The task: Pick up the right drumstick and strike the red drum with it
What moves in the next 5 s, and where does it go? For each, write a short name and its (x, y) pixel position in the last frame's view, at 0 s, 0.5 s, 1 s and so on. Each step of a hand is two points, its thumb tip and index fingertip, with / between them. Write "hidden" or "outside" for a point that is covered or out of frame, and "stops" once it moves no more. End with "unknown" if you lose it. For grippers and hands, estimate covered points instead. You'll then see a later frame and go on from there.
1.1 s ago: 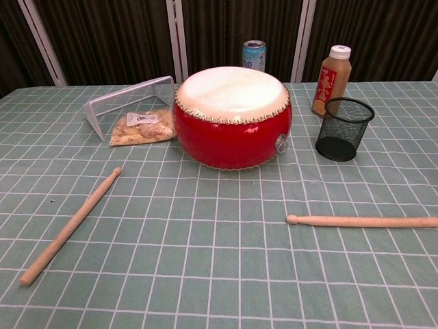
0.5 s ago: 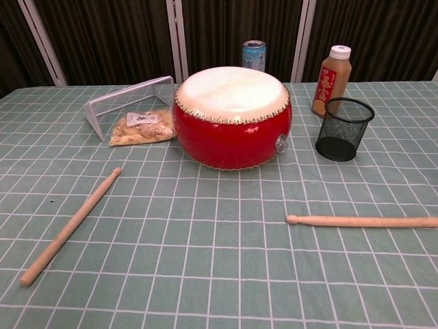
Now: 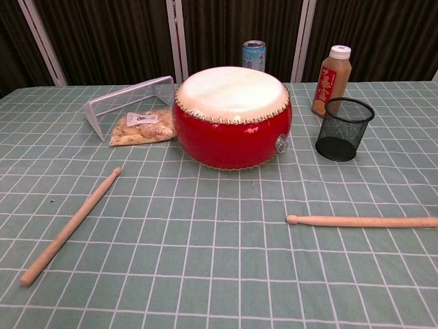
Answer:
wooden drumstick: (365, 221) (365, 221) (365, 221) (365, 221) (364, 219) (357, 202) (378, 117) (385, 28) (330, 50) (326, 35) (317, 33)
right robot hand: outside (432, 223)/(422, 198) (415, 225)/(410, 204) (406, 228)/(402, 211) (400, 223)/(394, 215) (398, 199)/(391, 191) (428, 119)/(421, 112) (430, 47)/(435, 33) (368, 59)/(368, 44) (360, 47)/(363, 30) (348, 49)/(351, 36)

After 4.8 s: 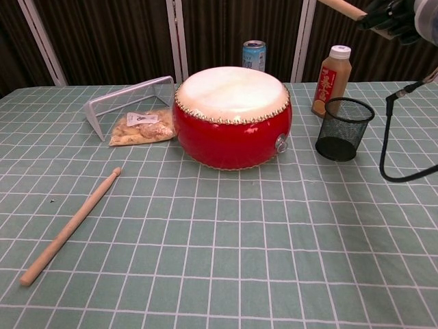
wooden drumstick: (330, 1) (297, 81) (294, 38) (327, 0) (309, 7) (322, 3) (293, 99) (311, 70) (384, 85) (404, 166) (385, 195)
right robot hand: (357, 25)/(364, 10) (333, 85)/(331, 75) (328, 48)/(329, 31) (355, 21)/(363, 4) (343, 27)/(348, 8) (352, 16)/(359, 0) (324, 111)/(318, 101) (349, 70)/(349, 56) (427, 90)/(432, 74) (437, 167)/(437, 152) (435, 196)/(427, 185)

